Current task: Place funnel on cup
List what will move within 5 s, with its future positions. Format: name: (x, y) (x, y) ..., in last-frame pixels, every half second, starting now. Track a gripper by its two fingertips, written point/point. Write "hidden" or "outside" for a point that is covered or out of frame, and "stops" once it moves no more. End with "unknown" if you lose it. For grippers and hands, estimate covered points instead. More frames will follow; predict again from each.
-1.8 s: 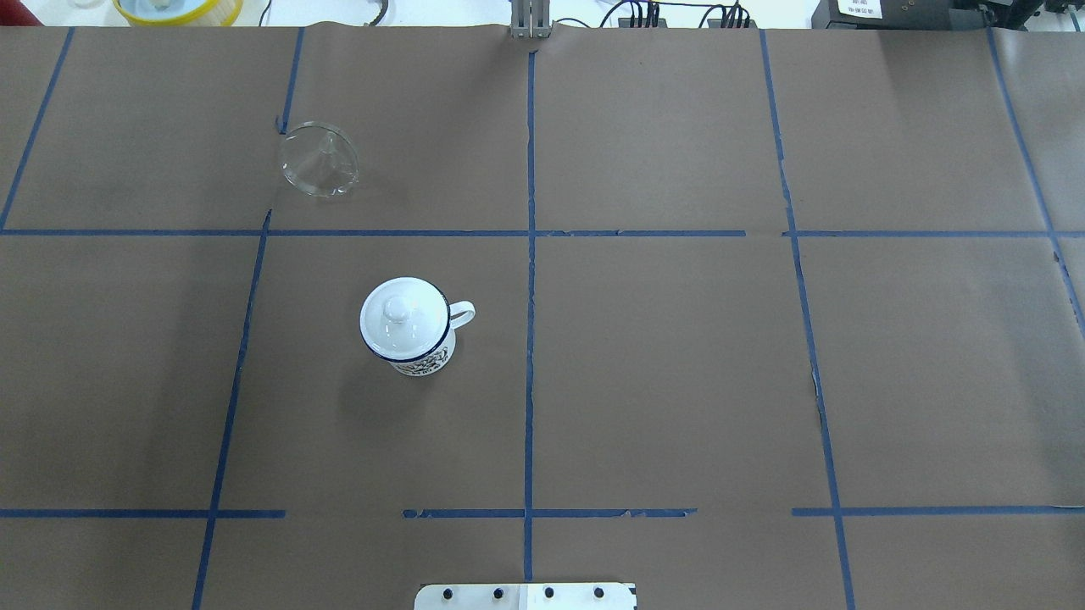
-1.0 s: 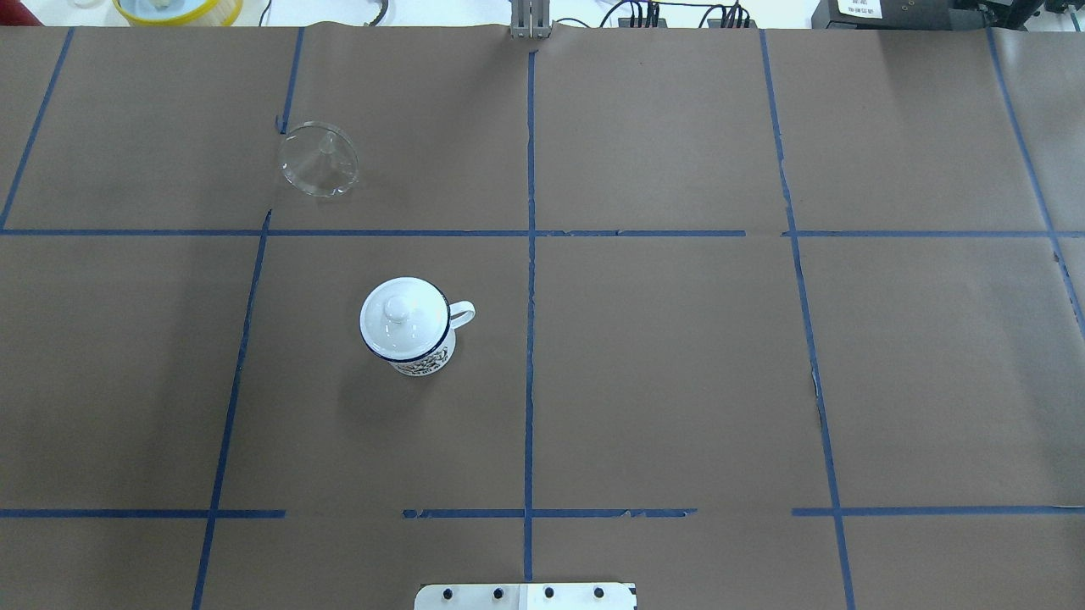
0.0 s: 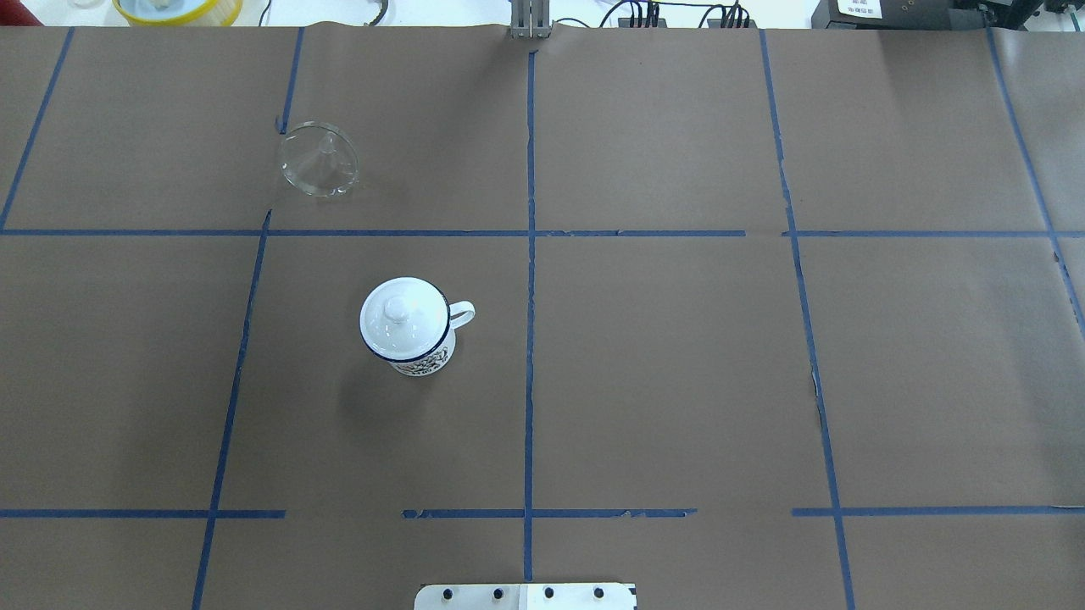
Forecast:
white round lid with knob: (404, 317) (404, 317) (404, 317) (404, 317) (404, 317) (404, 317) (404, 317) (404, 317) (393, 310) (376, 299) (360, 288)
robot's left gripper: outside (110, 169)/(186, 177) (230, 219)/(301, 231) (302, 263)/(372, 271) (340, 288)/(410, 294) (356, 302)/(419, 308) (369, 305)/(415, 309) (379, 308)/(415, 311) (385, 314)/(417, 316) (385, 314)/(412, 316) (348, 291)/(378, 293)

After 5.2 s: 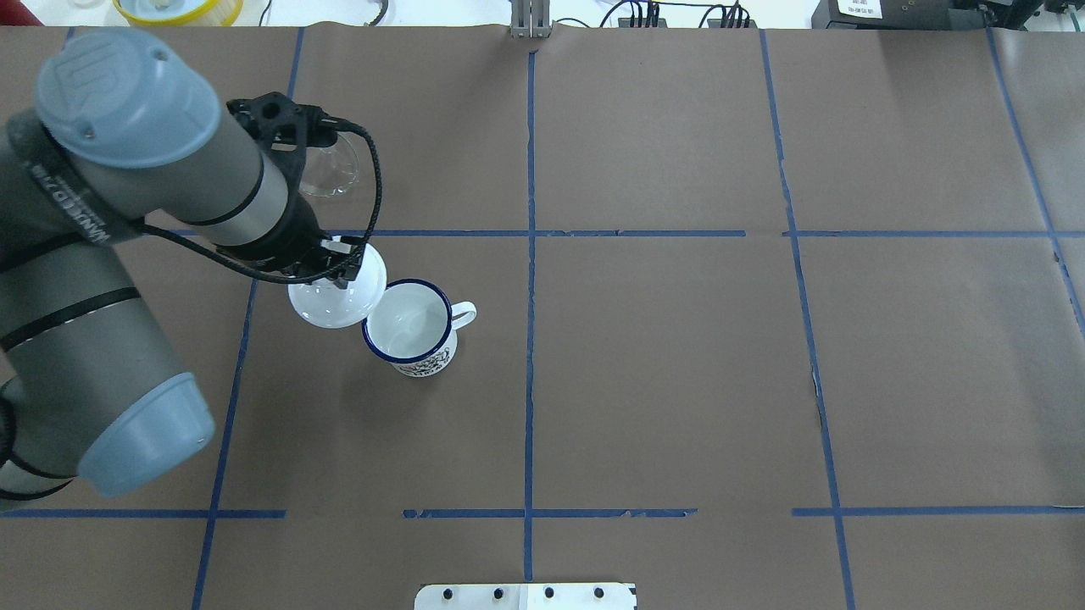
white round lid with knob: (337, 281) (282, 304) (273, 305) (285, 305) (290, 307) stops
robot's left gripper: (317, 279)/(346, 282) (253, 302)/(279, 306) (253, 303)/(277, 307) (264, 302)/(288, 306) (263, 291)/(311, 300) (266, 231)/(330, 231) (301, 209)/(355, 183) (319, 177)/(356, 133) (322, 160)/(351, 111) (329, 159)/(351, 122) (343, 125)/(346, 121)

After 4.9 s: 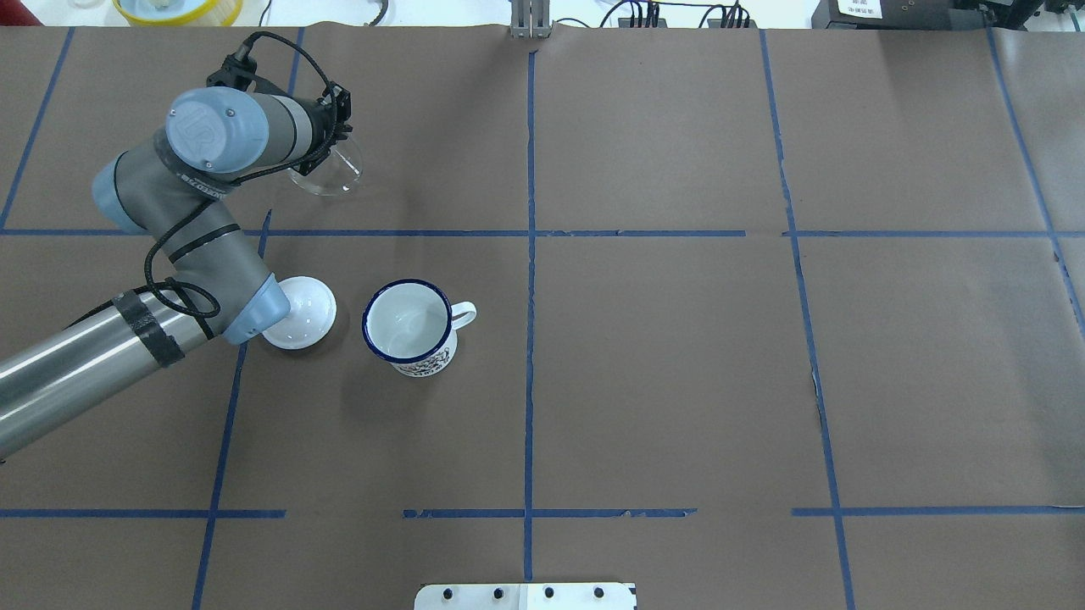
clear glass funnel: (324, 159) (310, 117) (280, 133) (280, 182) (356, 290) (392, 327) (401, 327) (403, 319) stops
robot's left gripper: (341, 135)/(348, 123) (331, 77)/(332, 75) (309, 91)/(311, 89) (317, 144)/(319, 143) (409, 273)/(412, 272) (439, 316)/(442, 315) (443, 314)/(447, 313) (412, 303)/(460, 287) (389, 275)/(461, 253) (274, 186)/(344, 180) (82, 132)/(152, 141)

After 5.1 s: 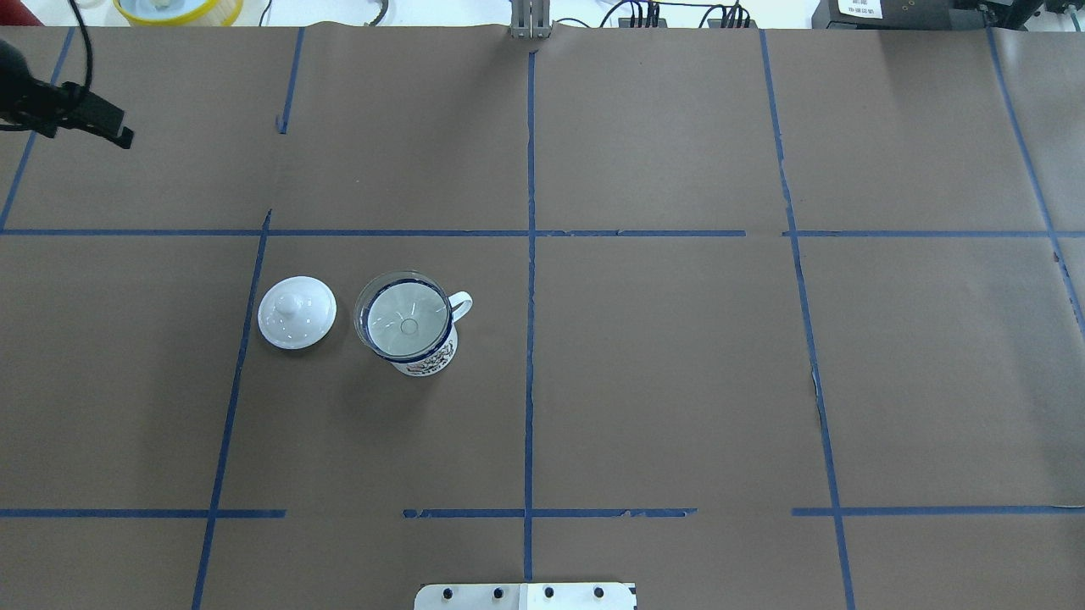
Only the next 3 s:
robot's left gripper: (52, 131)/(122, 142) outside outside outside outside outside outside

